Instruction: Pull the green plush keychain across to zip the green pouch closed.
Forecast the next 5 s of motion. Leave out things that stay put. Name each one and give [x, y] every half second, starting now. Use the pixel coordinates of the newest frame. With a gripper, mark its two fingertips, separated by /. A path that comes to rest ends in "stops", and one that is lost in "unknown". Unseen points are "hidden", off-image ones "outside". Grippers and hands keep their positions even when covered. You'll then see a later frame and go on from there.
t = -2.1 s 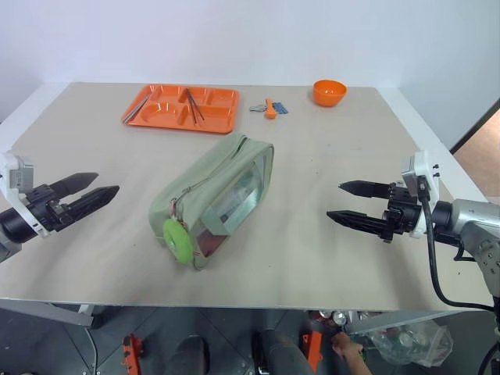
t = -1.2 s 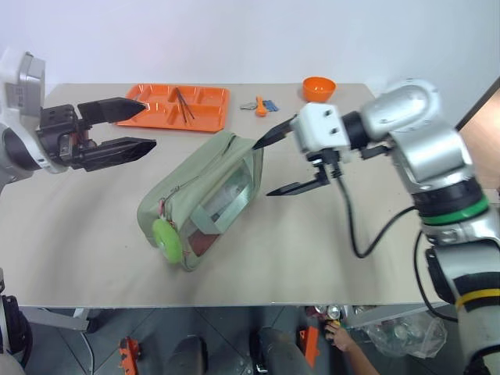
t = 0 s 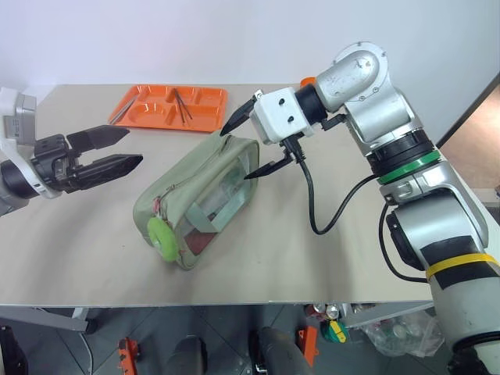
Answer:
green pouch: [197, 199] [197, 199] [202, 201] [206, 173] [239, 168] [250, 176] [229, 181] [227, 183] stops
green plush keychain: [163, 238] [163, 238] [176, 241] [148, 181] [175, 168] [181, 168] [154, 171] [151, 179] stops
left gripper: [130, 130]/[143, 157] [131, 148]/[144, 177] [134, 152]/[148, 180] [136, 152]/[150, 179] [138, 153]/[152, 181] [138, 156]/[153, 182] [135, 155]/[150, 180] [126, 147]/[141, 173] [123, 144]/[138, 170] [134, 148]/[147, 175] [130, 156]/[143, 181]
right gripper: [220, 135]/[243, 178] [206, 170]/[232, 206] [223, 184]/[230, 195] [218, 153]/[222, 165] [248, 153]/[252, 164] [254, 162]/[258, 174] [231, 163]/[233, 185] [231, 142]/[234, 181] [260, 130]/[263, 169] [291, 158]/[285, 188] [287, 177]/[282, 196]

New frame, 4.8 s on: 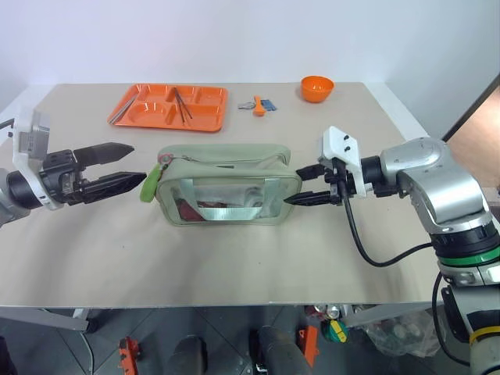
green pouch: [227, 184] [225, 184] [224, 185] [225, 186] [222, 187] [212, 178] [216, 183] [216, 187] stops
green plush keychain: [151, 184] [149, 182] [149, 183] [149, 182] [145, 181] [134, 155] [141, 159] [134, 165] [131, 177] [135, 167] [155, 131]
left gripper: [134, 148]/[147, 175] [124, 167]/[138, 189] [126, 169]/[140, 190] [143, 178]/[156, 194] [149, 179]/[156, 186] [140, 153]/[145, 160] [141, 158]/[152, 170] [134, 158]/[148, 176] [131, 170]/[139, 185] [135, 158]/[141, 165] [156, 123]/[162, 131]
right gripper: [289, 175]/[284, 201] [283, 179]/[278, 189] [282, 181]/[277, 188] [283, 183]/[277, 190] [280, 185]/[275, 191] stops

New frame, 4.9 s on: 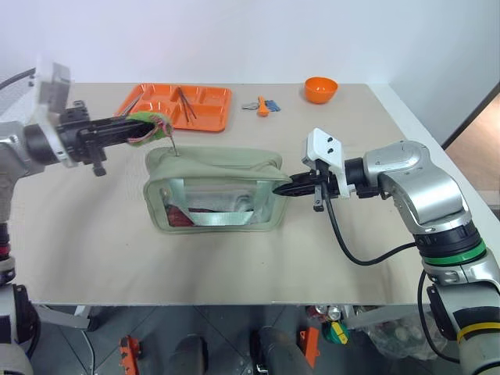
green pouch: [215, 190] [215, 192] [215, 192] [213, 193] [212, 193] [213, 194] [219, 195] [224, 196] [228, 196] stops
green plush keychain: [148, 128] [181, 142] [189, 150] [179, 153] [173, 156] [175, 157] [181, 157] [187, 157] [192, 157] [196, 156] [196, 156]
left gripper: [148, 120]/[155, 126] [186, 134]/[191, 150] [185, 129]/[189, 151] [157, 113]/[161, 135] [138, 134]/[145, 157] [143, 183]/[154, 205] [153, 187]/[161, 201] [163, 191]/[169, 198] [170, 193]/[174, 196] [173, 193]/[178, 196] [174, 193]/[178, 196]
right gripper: [277, 185]/[272, 191] [278, 186]/[272, 192] [278, 186]/[272, 192] [276, 185]/[271, 191] [275, 184]/[270, 191] [275, 184]/[270, 193] [277, 180]/[272, 205] [278, 176]/[275, 217] [281, 120]/[272, 167] [240, 96]/[237, 147] [204, 111]/[209, 165]

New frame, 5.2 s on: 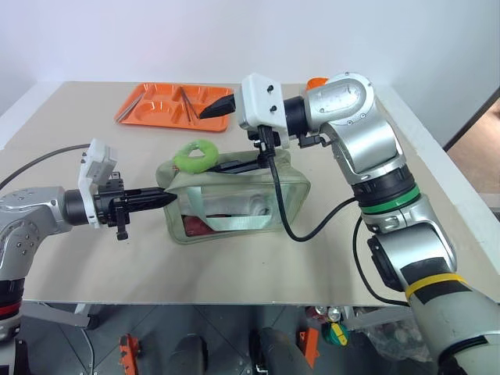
green plush keychain: [196, 156] [196, 156] [196, 155] [199, 154] [204, 154] [204, 159] [213, 155] [269, 152] [301, 141] [342, 159] [319, 203]
right gripper: [199, 116]/[205, 170] [191, 118]/[197, 169] [186, 116]/[192, 167] [188, 121]/[193, 170] [192, 130]/[196, 176] [198, 148]/[198, 166] [211, 145]/[210, 155] [268, 141]/[264, 153] [300, 130]/[297, 141] [339, 150]/[337, 159] [310, 197]/[308, 204]

